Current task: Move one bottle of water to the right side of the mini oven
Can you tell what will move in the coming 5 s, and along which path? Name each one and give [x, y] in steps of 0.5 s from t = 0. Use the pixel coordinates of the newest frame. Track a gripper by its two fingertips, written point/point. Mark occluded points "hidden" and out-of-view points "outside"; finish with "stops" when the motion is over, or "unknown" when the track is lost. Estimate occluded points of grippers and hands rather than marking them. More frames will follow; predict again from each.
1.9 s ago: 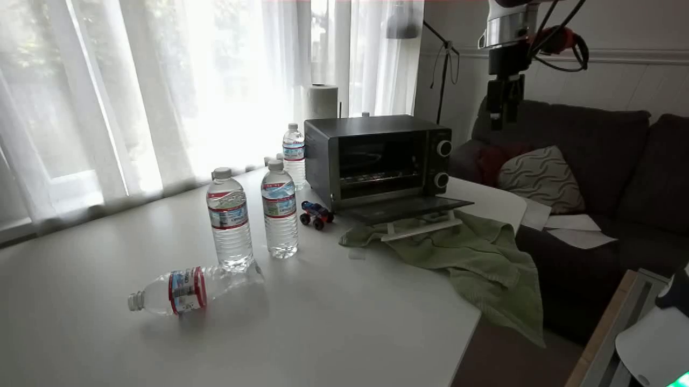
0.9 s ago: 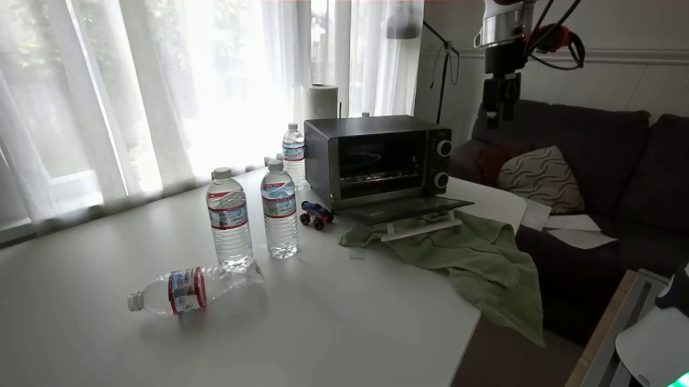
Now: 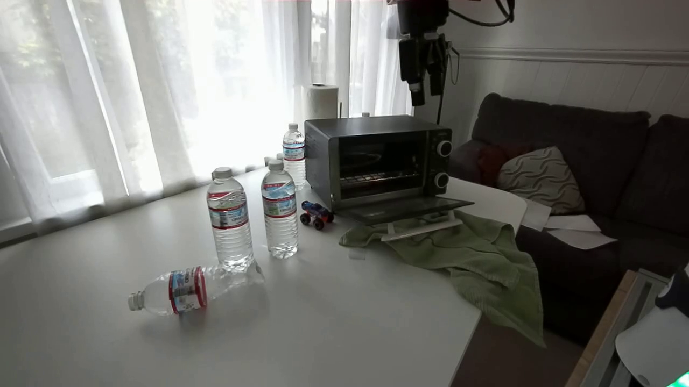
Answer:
gripper: [436, 94]/[419, 105] [408, 90]/[390, 103] [408, 90]/[390, 103] [403, 89]/[385, 101] [374, 87]/[356, 99] [339, 105]/[319, 119] [308, 130]/[282, 144] [300, 142]/[273, 156] [296, 151]/[275, 163] [293, 153]/[276, 163] [289, 152]/[269, 164]

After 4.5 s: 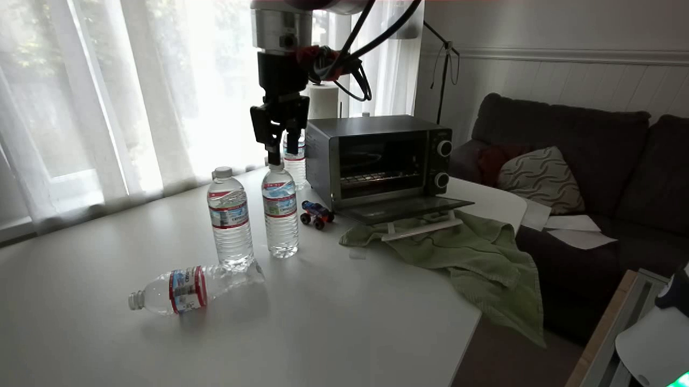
clear plastic water bottle: [280, 211] [280, 211] [280, 211] [283, 212] [297, 205] [321, 175] [356, 125] [398, 80] [438, 58] [468, 60] [489, 72]
gripper: [293, 153]/[276, 163] [289, 151]/[270, 164] [286, 160]/[268, 171] [281, 167]/[274, 172] [294, 166]/[287, 172] [315, 127]/[308, 131] [352, 71]/[345, 73] [401, 18]/[394, 18] [451, 6]/[442, 5] [482, 11]/[472, 9] [507, 33]/[496, 33]

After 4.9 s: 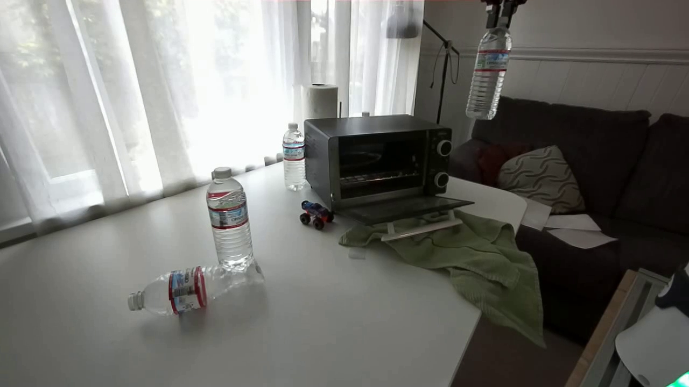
clear plastic water bottle: [489, 71] [492, 81] [495, 91] [489, 107] [484, 122] [478, 132] [474, 139] [469, 146] [462, 149] [454, 151] [446, 153]
gripper: [504, 30]/[493, 29] [510, 48]/[499, 48] [509, 52]/[498, 52] [513, 76]/[502, 76] [503, 92]/[492, 91] [492, 101]/[482, 100] [490, 114]/[480, 113] [483, 119]/[473, 119] [468, 122]/[458, 122] [459, 125]/[449, 125] [459, 122]/[444, 122]

